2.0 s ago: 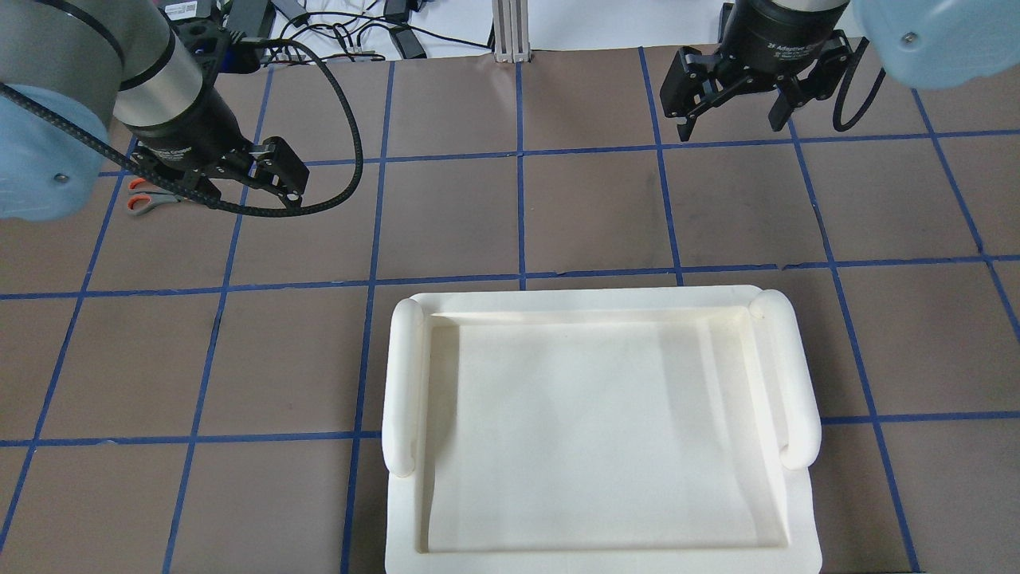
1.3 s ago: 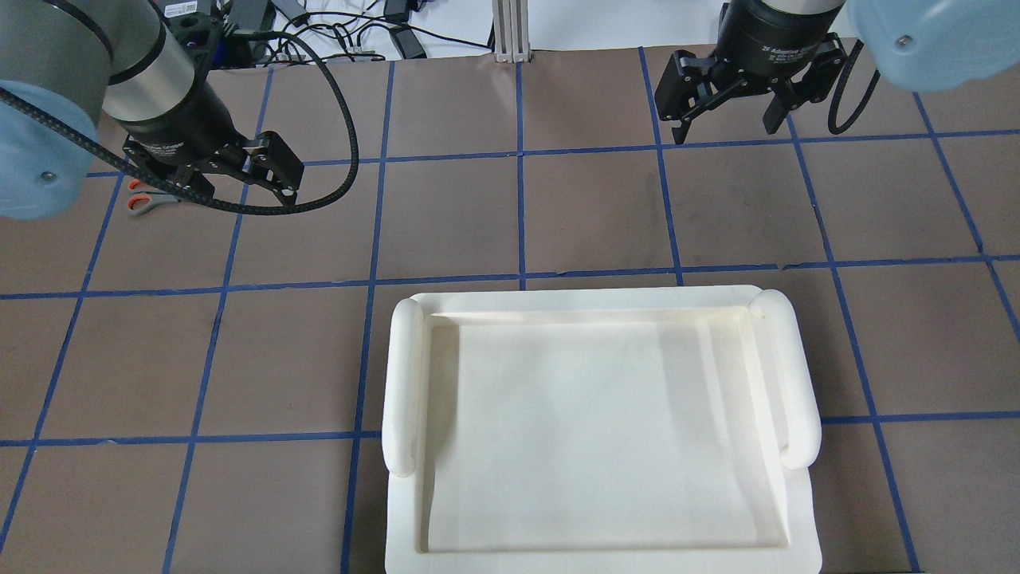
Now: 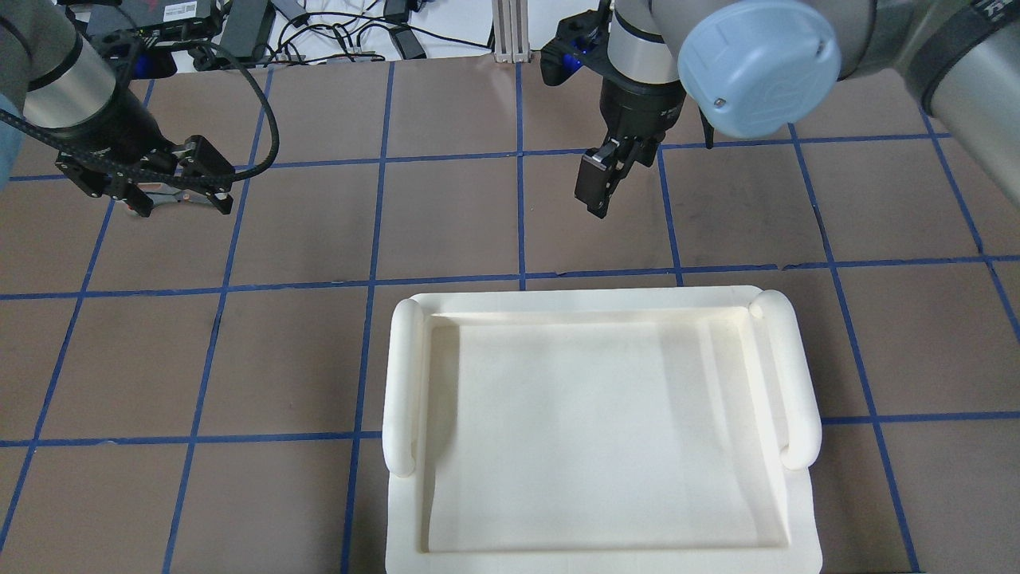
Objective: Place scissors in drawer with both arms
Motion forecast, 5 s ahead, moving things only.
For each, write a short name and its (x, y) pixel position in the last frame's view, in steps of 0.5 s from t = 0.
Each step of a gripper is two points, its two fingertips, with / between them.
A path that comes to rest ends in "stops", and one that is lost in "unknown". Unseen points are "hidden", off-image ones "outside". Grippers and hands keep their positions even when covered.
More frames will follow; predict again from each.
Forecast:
cabinet with white tray top: (601, 434) (601, 434) (601, 434) (601, 434) (601, 434) (601, 434) (601, 434) (601, 434) (600, 427) (595, 404) (593, 401)
robot's left gripper: (143, 205)/(211, 210) (142, 193)/(192, 216) (139, 191)/(171, 226) (145, 182)/(156, 227) (158, 170)/(154, 217) (172, 172)/(163, 217) (186, 177)/(177, 219) (183, 181)/(175, 217) (183, 190)/(176, 217) (175, 192)/(170, 208) (169, 180)/(163, 196)
robot's right gripper: (584, 228)/(615, 180) (594, 242)/(601, 189) (585, 280)/(582, 229) (577, 302)/(571, 252) (578, 313)/(571, 264) (575, 316)/(569, 268) (574, 317)/(567, 269) (572, 311)/(565, 264) (570, 303)/(562, 255) (564, 294)/(556, 246) (555, 277)/(548, 229)

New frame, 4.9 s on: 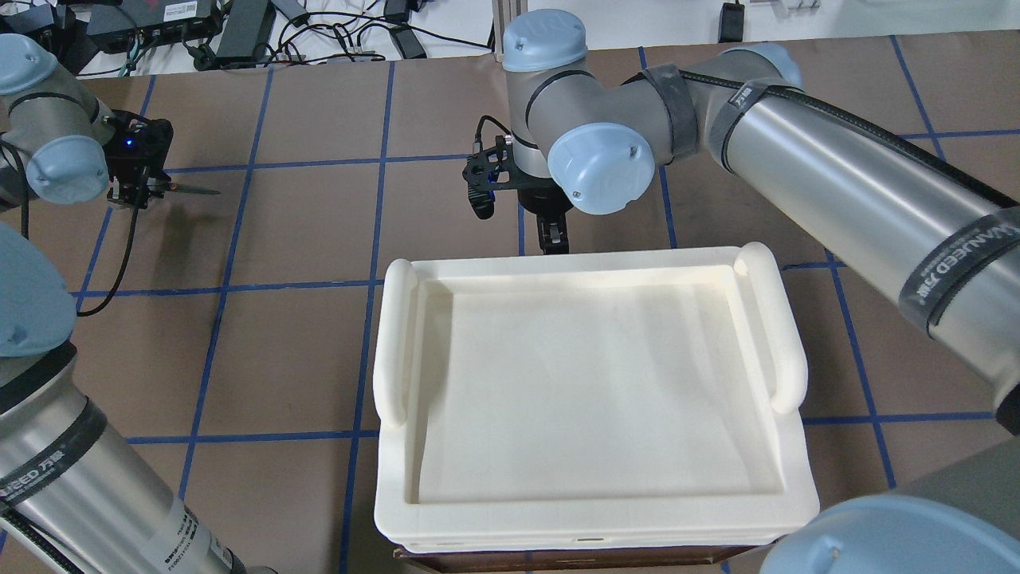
orange and grey scissors: (166, 185) (164, 180) (162, 175) (159, 169) (159, 169) (160, 169) (166, 169) (207, 164) (289, 159) (374, 163) (440, 190)
wooden drawer with white handle: hidden hidden hidden (559, 289) (559, 275) (559, 263) stops
cabinet with white tray top: (593, 400) (594, 404) (596, 409) (598, 413) (600, 426) stops
robot's left gripper: (169, 183)/(164, 199) (159, 173)/(153, 190) (165, 167)/(159, 185) (167, 168)/(161, 186) (168, 168)/(161, 186) (169, 169)/(163, 187) (176, 170)/(170, 187) (232, 158)/(227, 176) (306, 148)/(301, 167) (382, 154)/(377, 174) (448, 184)/(442, 205)
robot's right gripper: (556, 281)/(549, 232) (554, 271)/(546, 223) (548, 244)/(541, 197) (548, 232)/(541, 186) (546, 210)/(540, 162) (545, 193)/(541, 145) (546, 186)/(542, 137) (573, 147)/(574, 92) (646, 112)/(669, 54) (674, 96)/(727, 48) (672, 111)/(742, 77)

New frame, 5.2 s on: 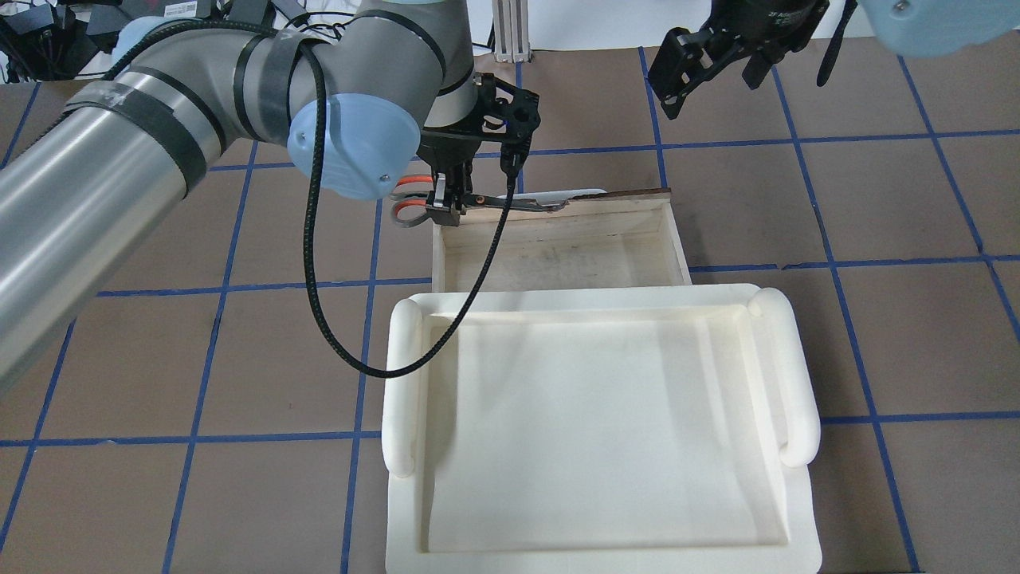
orange and grey scissors: (459, 201) (495, 225) (515, 247) (524, 264) stops
robot's left gripper: (465, 194)/(459, 216) (500, 220)/(494, 242) (521, 241)/(515, 262) (529, 239)/(522, 264) (533, 195)/(529, 248) (477, 150)/(503, 205) (361, 109)/(414, 152) (255, 112)/(325, 127) (217, 136)/(290, 139) (204, 162)/(280, 161) (209, 181)/(287, 173)
robot's right gripper: (670, 110)/(745, 83) (674, 118)/(755, 99) (682, 122)/(763, 103) (684, 122)/(766, 104) (684, 125)/(766, 106) stops

